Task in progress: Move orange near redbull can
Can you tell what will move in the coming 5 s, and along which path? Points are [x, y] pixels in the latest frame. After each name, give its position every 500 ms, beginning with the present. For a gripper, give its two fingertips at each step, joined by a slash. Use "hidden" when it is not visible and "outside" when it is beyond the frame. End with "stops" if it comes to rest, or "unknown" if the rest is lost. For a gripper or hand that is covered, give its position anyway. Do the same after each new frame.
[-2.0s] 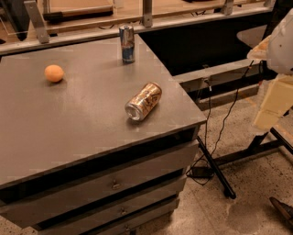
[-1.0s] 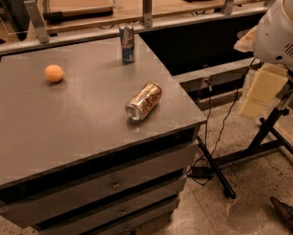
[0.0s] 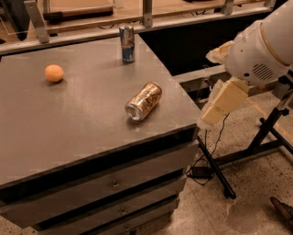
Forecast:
robot gripper: [201, 125]/[207, 56] [186, 127]/[198, 60] [140, 130]/[169, 72] [103, 126]/[137, 74] [71, 124]/[108, 75] [61, 126]/[102, 77] [51, 128]/[96, 79] [35, 122]/[85, 77] [17, 114]/[72, 73] [17, 108]/[71, 71] [16, 103]/[70, 69]

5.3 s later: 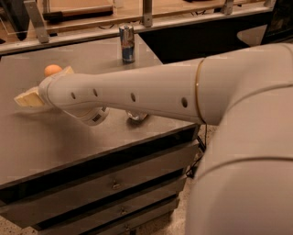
orange: [54, 73] [54, 73] [54, 73] [54, 73] [55, 73] [55, 72] [59, 67] [71, 64] [86, 68] [88, 71] [81, 74]
robot gripper: [16, 99]/[69, 67] [11, 91]/[66, 64] [12, 87]/[66, 62] [18, 84]/[67, 61] [28, 79]/[65, 62] [38, 74]/[62, 62] [45, 69]/[64, 58] [57, 66]/[77, 54] [72, 69]/[92, 58] [73, 73]/[94, 60] [65, 77]/[89, 61]

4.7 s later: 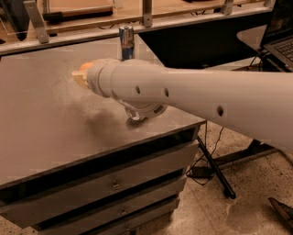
orange: [88, 73] [78, 75] [82, 81] [118, 85] [134, 83] [134, 76] [139, 61] [149, 54] [152, 46] [153, 47] [154, 49]
robot gripper: [73, 74]/[95, 61] [61, 78]/[85, 61] [65, 87]/[90, 67] [101, 88]/[124, 72] [117, 84]/[140, 71] [118, 77]/[141, 64] [123, 63]/[146, 50] [134, 55]/[155, 43] [138, 48]/[157, 35] [139, 51]/[158, 37] [141, 53]/[159, 40]

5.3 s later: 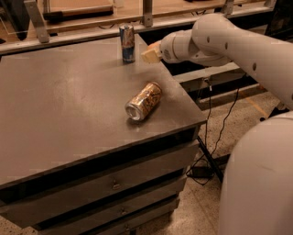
orange: [155, 50] [150, 55] [145, 60] [141, 64] [140, 64] [139, 66] [138, 66] [138, 66] [137, 67] [135, 67] [133, 67]
blue and silver Red Bull can: [127, 44] [127, 44] [127, 44] [127, 44] [127, 44] [127, 44] [127, 44] [127, 44] [115, 49] [96, 57] [78, 65]
robot gripper: [142, 55]/[159, 42] [137, 60]/[154, 47] [133, 65]/[150, 51] [129, 68]/[146, 55] [127, 68]/[147, 54] [121, 77]/[150, 50] [120, 78]/[153, 47] [121, 76]/[155, 46] [115, 73]/[149, 42] [106, 69]/[139, 38] [97, 65]/[129, 34]

